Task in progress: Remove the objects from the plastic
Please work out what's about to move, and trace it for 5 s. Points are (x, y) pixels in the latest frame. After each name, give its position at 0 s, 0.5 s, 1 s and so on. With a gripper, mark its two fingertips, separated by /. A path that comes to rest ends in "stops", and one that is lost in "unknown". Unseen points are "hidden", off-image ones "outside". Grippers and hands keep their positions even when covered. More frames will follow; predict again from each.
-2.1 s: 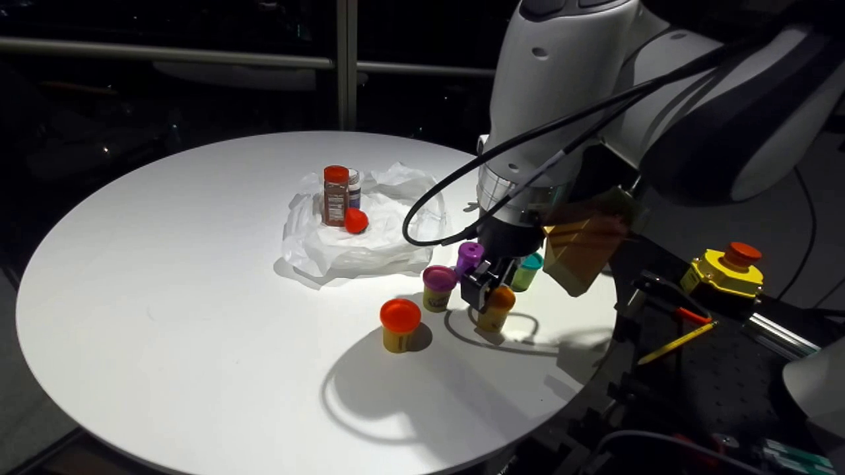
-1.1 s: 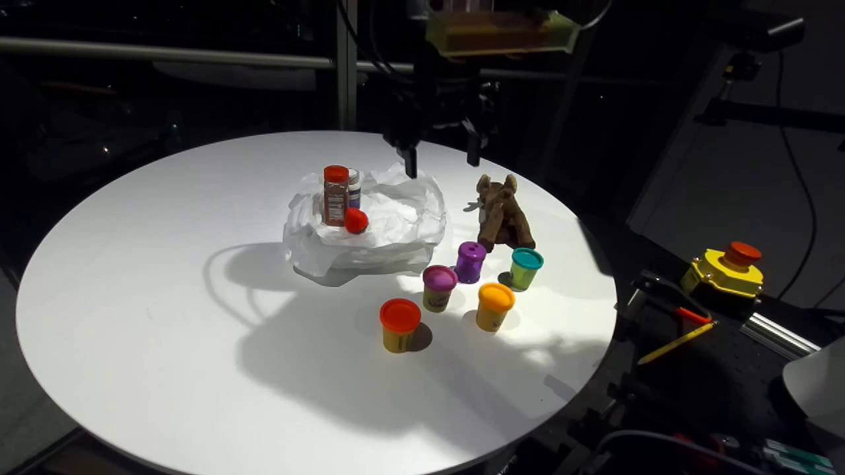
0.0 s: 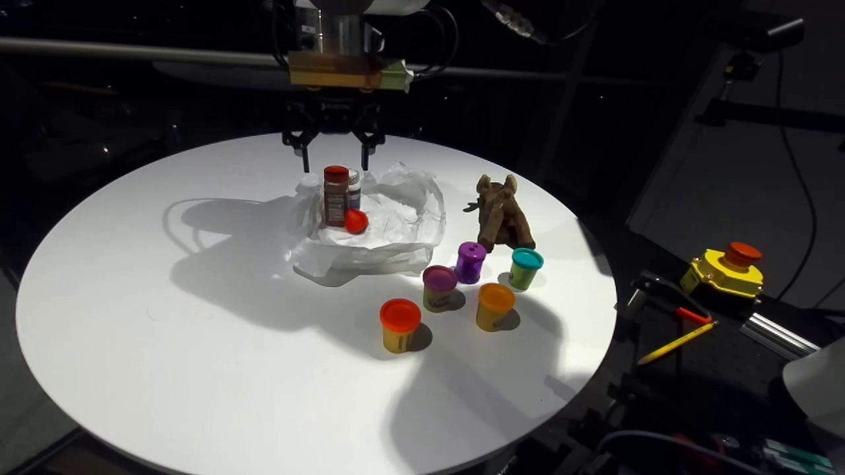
spice jar with red lid: (335, 197) (335, 197) (337, 196) (342, 179) (341, 139) (349, 240) (339, 299) stops
gripper: (363, 168)/(310, 170) (357, 173)/(307, 175) (354, 181)/(322, 183) (356, 167)/(331, 168) (357, 120)/(326, 120) (363, 207)/(330, 222) (350, 277)/(315, 298) (369, 252)/(316, 279) (372, 185)/(311, 202) (385, 197)/(335, 213) (386, 211)/(341, 224)

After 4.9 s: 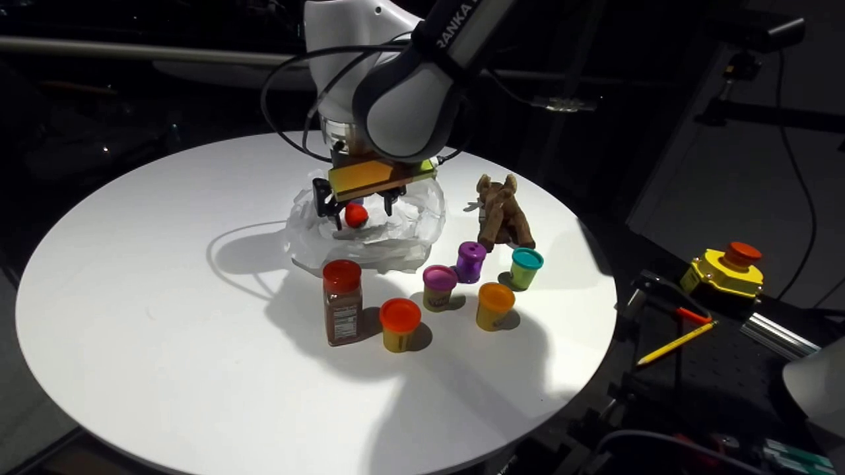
small red toy fruit: (355, 215) (355, 215) (355, 215) (357, 214) (363, 205) (413, 199) (458, 197) (470, 218) stops
gripper: (386, 212)/(340, 226) (386, 200)/(342, 211) (383, 209)/(341, 220) (371, 217)/(348, 223) (372, 205)/(349, 211) (423, 171)/(400, 175) (475, 203)/(454, 208) (487, 218)/(458, 225) (469, 136)/(424, 139) (406, 145)/(358, 142) (386, 172)/(341, 172)

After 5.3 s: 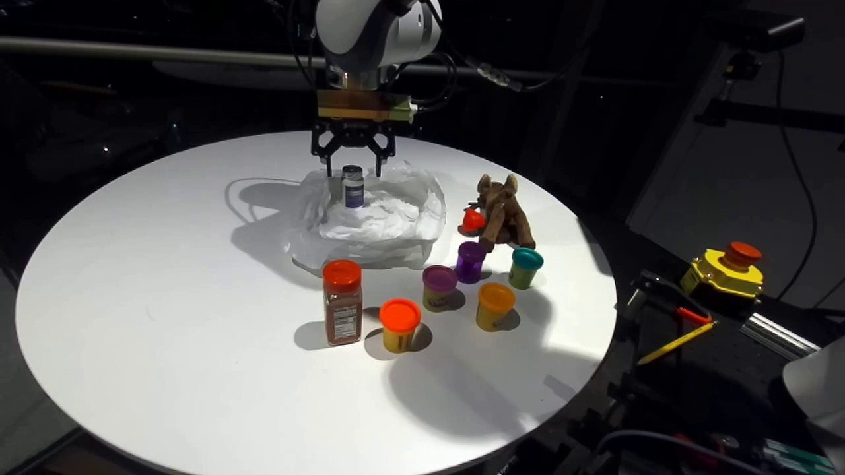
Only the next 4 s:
small white bottle with blue label: (353, 187) (354, 185) (349, 166) (399, 153) (444, 145) (453, 176) (456, 180) (459, 184) (461, 186)
gripper: (377, 174)/(333, 175) (368, 179)/(342, 180) (362, 159)/(338, 159) (406, 99)/(382, 98) (457, 138)/(435, 139) (465, 170)/(444, 169) (476, 170)/(447, 167) (500, 108)/(456, 111) (531, 37)/(483, 45)

